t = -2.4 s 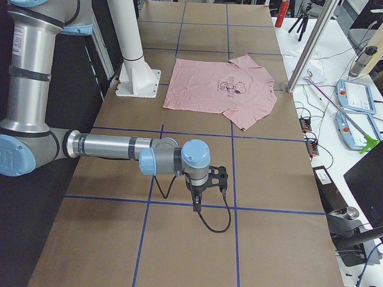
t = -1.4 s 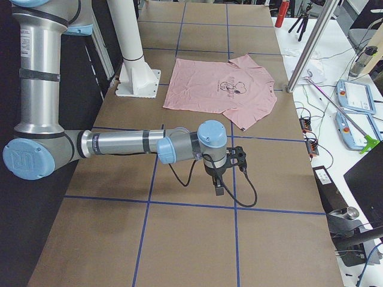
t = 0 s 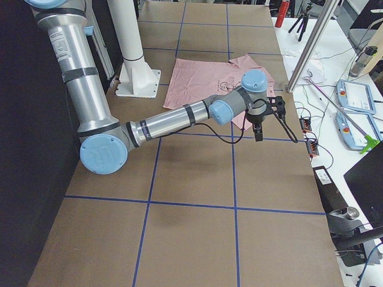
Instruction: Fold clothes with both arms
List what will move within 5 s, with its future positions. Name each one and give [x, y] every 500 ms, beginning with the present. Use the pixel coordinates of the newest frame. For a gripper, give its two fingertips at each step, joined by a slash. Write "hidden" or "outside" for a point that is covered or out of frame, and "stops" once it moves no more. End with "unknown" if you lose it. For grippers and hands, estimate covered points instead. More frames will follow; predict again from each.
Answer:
robot's right gripper: [255, 123]/[258, 140] [253, 120]/[253, 132] [247, 123]/[247, 131] [246, 124]/[246, 131] [247, 124]/[247, 131] [246, 126]/[245, 132] [245, 126]/[245, 132] [246, 126]/[245, 127] [249, 112]/[249, 112] [249, 101]/[249, 101] [249, 99]/[249, 99]

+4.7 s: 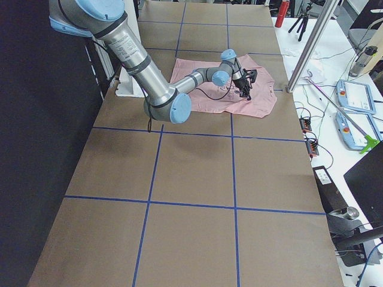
robot's left gripper: [238, 2]/[233, 6] [238, 2]/[233, 6] [238, 10]/[233, 14] [240, 28]/[239, 30] [246, 42]/[246, 46] [246, 52]/[246, 56] [247, 54]/[247, 57] [247, 55]/[247, 58] [246, 57]/[246, 59] [246, 57]/[246, 58] [248, 55]/[248, 55]
robot's right gripper: [249, 100]/[249, 100] [249, 97]/[248, 99] [250, 89]/[249, 99] [255, 101]/[258, 114] [248, 113]/[253, 127] stops

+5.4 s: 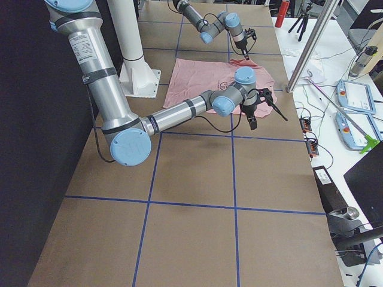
robot's left gripper: [247, 61]/[247, 61] [246, 64]/[247, 66] [239, 57]/[240, 64] [221, 53]/[221, 59] [197, 51]/[196, 56] [182, 56]/[182, 60] [181, 58]/[181, 61] [180, 59]/[180, 62] [179, 60]/[179, 63] stops
robot's right gripper: [248, 115]/[253, 129] [249, 113]/[254, 126] [238, 98]/[241, 112] [207, 87]/[207, 100] [176, 89]/[172, 99] [170, 89]/[166, 99] stops

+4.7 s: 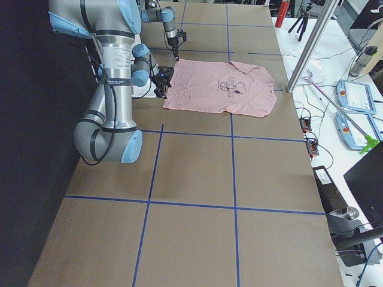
pink printed T-shirt: [222, 87] [222, 87] [222, 87] [222, 87] [222, 87] [222, 87] [221, 86] [214, 84] [204, 82] [209, 84] [215, 85]
robot's left gripper: [178, 61]/[178, 63] [178, 61]/[178, 62] [178, 62]/[178, 62] [178, 62]/[178, 62] [178, 62]/[178, 62] [178, 62]/[178, 62] [178, 62]/[177, 62] [169, 44]/[169, 44] [169, 24]/[169, 24] [196, 32]/[196, 32] [218, 38]/[218, 38]
robot's right gripper: [170, 88]/[166, 99] [169, 90]/[165, 100] [169, 98]/[165, 106] [168, 102]/[165, 108] [167, 104]/[164, 109] [166, 106]/[165, 109] [167, 105]/[167, 105] [164, 88]/[164, 88] [162, 76]/[162, 76] [187, 75]/[187, 75] [215, 84]/[215, 84]

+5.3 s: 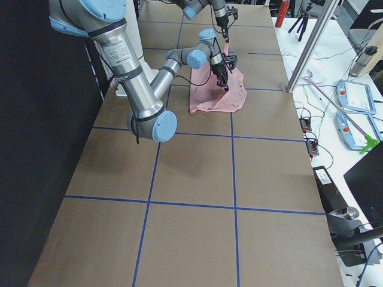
pink printed T-shirt: [218, 85] [218, 85] [218, 85] [218, 85] [218, 85] [218, 85] [218, 85] [218, 85] [218, 85] [220, 82] [225, 78]
robot's left gripper: [226, 43]/[226, 43] [235, 53]/[235, 53] [233, 58]/[233, 58] [232, 58]/[232, 59] [231, 53]/[230, 58] [212, 50]/[210, 56] [200, 59]/[200, 61] [198, 61]/[198, 63] [197, 63]/[197, 63] [209, 56]/[209, 56] [233, 52]/[233, 52]
robot's right gripper: [226, 90]/[226, 90] [235, 101]/[235, 101] [236, 106]/[236, 107] [236, 107]/[236, 107] [237, 101]/[237, 107] [234, 97]/[235, 107] stops

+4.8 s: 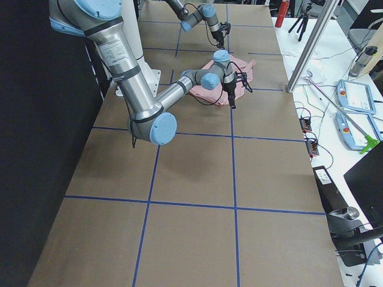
pink printed T-shirt: [223, 79] [229, 75] [236, 71] [239, 69] [239, 69] [239, 69] [238, 69] [237, 72] [234, 77] [228, 82] [222, 87]
robot's left gripper: [224, 52]/[224, 52] [250, 48]/[250, 48] [254, 43]/[253, 47] [253, 40]/[250, 48] [253, 40]/[250, 47] [253, 40]/[251, 47] [253, 40]/[250, 47] [253, 40]/[251, 48] stops
robot's right gripper: [234, 98]/[234, 108] [234, 98]/[234, 108] [235, 95]/[234, 105] [241, 82]/[238, 91] [236, 81]/[234, 87] [234, 84]/[233, 90] [233, 87]/[233, 88] [232, 88]/[232, 88] [220, 96]/[220, 96] [201, 100]/[201, 100] [199, 103]/[199, 103]

